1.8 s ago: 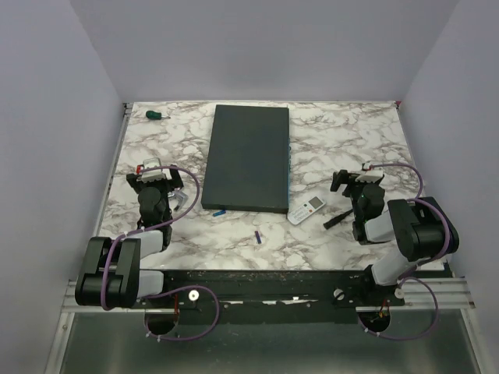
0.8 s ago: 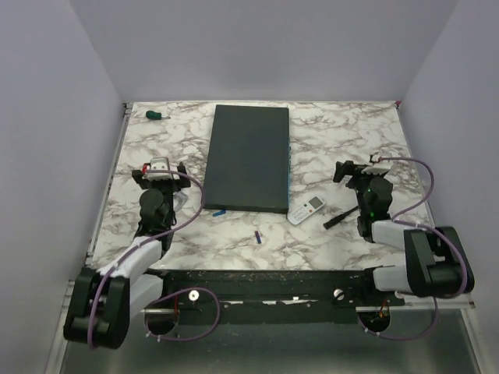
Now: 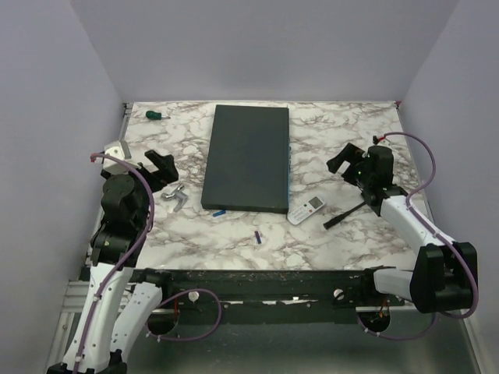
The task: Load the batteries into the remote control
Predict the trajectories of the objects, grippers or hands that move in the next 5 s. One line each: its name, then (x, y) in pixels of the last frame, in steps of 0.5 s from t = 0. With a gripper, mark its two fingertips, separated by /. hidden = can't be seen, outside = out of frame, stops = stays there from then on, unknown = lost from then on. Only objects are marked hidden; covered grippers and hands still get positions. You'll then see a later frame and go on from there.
white remote control: (306, 210) (306, 210) (306, 210) (306, 210) (306, 210) (304, 210) (301, 208) (299, 208) (299, 208) (308, 203) (306, 198)
robot's left gripper: (142, 165)/(170, 154) (149, 184)/(178, 178) (153, 189)/(182, 185) (150, 188)/(179, 184) (151, 188)/(179, 184) (151, 188)/(180, 184) (153, 188)/(181, 184) (153, 188)/(182, 184) (154, 188)/(182, 184) (180, 188)/(205, 189) (242, 200)/(266, 215)
robot's right gripper: (329, 163)/(349, 173) (319, 175)/(338, 186) (317, 188)/(334, 199) (313, 201)/(330, 212) (310, 199)/(325, 210) (307, 197)/(320, 206) (302, 194)/(312, 200) (301, 193)/(307, 197) (298, 192)/(303, 195) (310, 189)/(315, 192) (305, 178)/(311, 181)

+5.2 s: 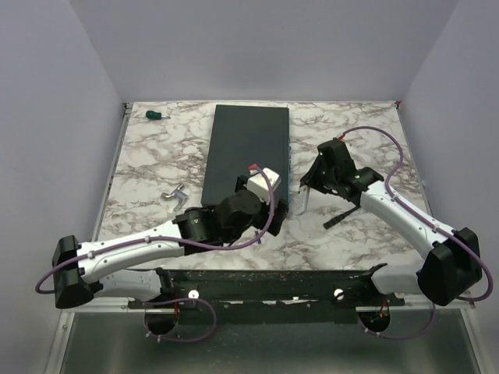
white remote control: (303, 196) hidden (299, 197) (297, 198) (295, 199) (283, 205) (272, 204) (267, 196) (270, 195) (274, 196) (276, 193)
robot's left gripper: (261, 197)/(286, 212) (291, 204)/(317, 222) (285, 209)/(306, 223) (287, 211)/(298, 218) (287, 212)/(293, 216) (274, 216)/(280, 219) (264, 215)/(268, 218) (257, 206)/(262, 207) (262, 205)/(267, 207) (266, 206)/(271, 208) (269, 203)/(274, 205)
robot's right gripper: (303, 180)/(309, 183) (299, 184)/(304, 187) (296, 184)/(301, 187) (294, 186)/(299, 189) (292, 184)/(297, 187) (288, 168)/(302, 178) (288, 174)/(301, 185) (280, 184)/(286, 206) (280, 177)/(280, 200) (275, 182)/(275, 202) (270, 183)/(270, 200)

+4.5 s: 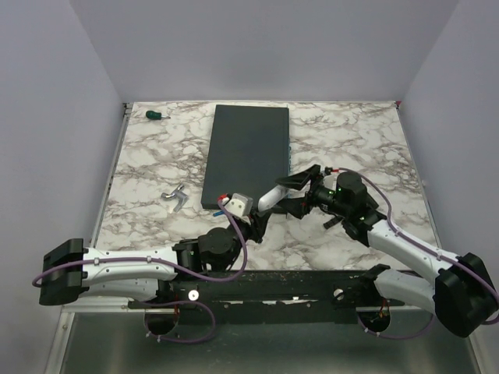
white remote control: (274, 196) (276, 193) (279, 190) (278, 188) (277, 186) (278, 178) (278, 174) (257, 199) (253, 199) (250, 203) (248, 206)
white battery cover: (266, 203) (268, 201) (271, 199) (270, 199) (269, 198) (271, 190) (275, 187) (260, 211) (258, 210) (255, 214) (254, 217)
robot's left gripper: (266, 206)/(271, 208) (269, 203)/(274, 205) (271, 202)/(276, 204) (270, 198)/(275, 200) (269, 198)/(278, 201) (261, 206)/(284, 218) (222, 188)/(241, 191) (237, 193)/(254, 192) (245, 199)/(259, 197) (244, 195)/(253, 193) (247, 193)/(254, 191)
robot's right gripper: (276, 182)/(275, 202) (270, 183)/(270, 200) (264, 188)/(265, 204) (264, 189)/(265, 203) (265, 189)/(265, 202) (265, 185)/(268, 195) (268, 193)/(278, 193) (258, 219)/(268, 211) (255, 222)/(264, 213) (253, 227)/(261, 218) (253, 232)/(260, 221)

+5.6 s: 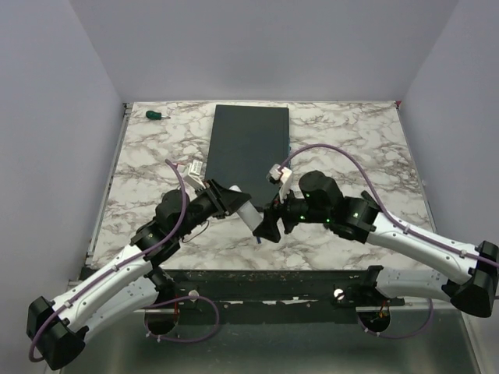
robot's left gripper: (246, 194)/(249, 193) (238, 200)/(241, 199) (234, 197)/(236, 197) stops
robot's right gripper: (253, 232)/(264, 215) (268, 211)/(286, 200) (274, 214)/(285, 211) (272, 216)/(280, 214) (267, 220)/(274, 217) (267, 220)/(272, 218) (267, 218)/(270, 217) (265, 218)/(269, 217) stops

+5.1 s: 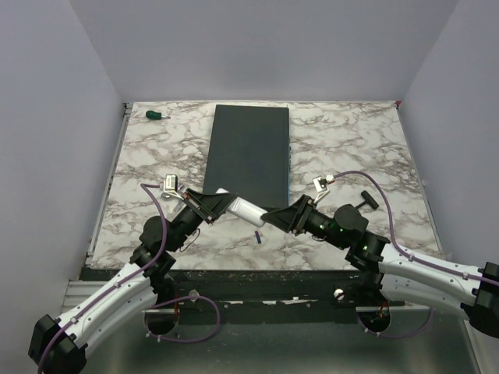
robot's right gripper: (263, 215)/(267, 216) (262, 214)/(267, 214) (263, 215)/(268, 215) (266, 217)/(272, 217) (270, 216)/(277, 215) (265, 201)/(279, 188) (249, 237)/(265, 216) (252, 233)/(267, 211) (252, 231)/(264, 214) (254, 228)/(263, 215) (255, 225)/(261, 216)

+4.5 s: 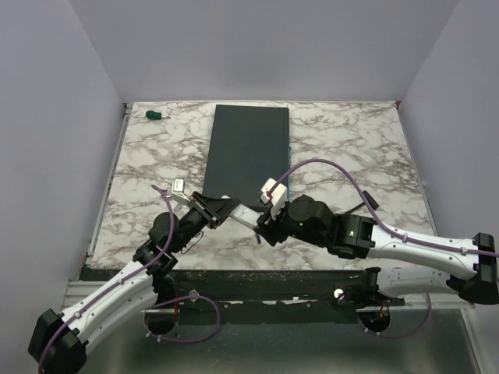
white remote control: (243, 213) (244, 215) (244, 216) (237, 224) (229, 232) (227, 231) (217, 222) (216, 222) (215, 225) stops
white battery cover: (254, 221) (256, 217) (257, 213) (258, 204) (262, 192) hidden (263, 192) stops
robot's left gripper: (238, 200)/(238, 198) (238, 200)/(239, 198) (238, 200)/(239, 199) (231, 212)/(231, 209) (222, 219)/(224, 217) (220, 217)/(222, 215) (210, 208)/(212, 206) (209, 208)/(211, 206) (209, 212)/(210, 210) stops
robot's right gripper: (254, 228)/(263, 215) (255, 225)/(261, 216) (257, 221)/(264, 212) (262, 206)/(269, 201) (264, 197)/(270, 194) (255, 198)/(272, 189) (257, 219)/(272, 212) (254, 233)/(264, 229) (254, 236)/(264, 233) (253, 235)/(259, 233) (257, 235)/(258, 234)

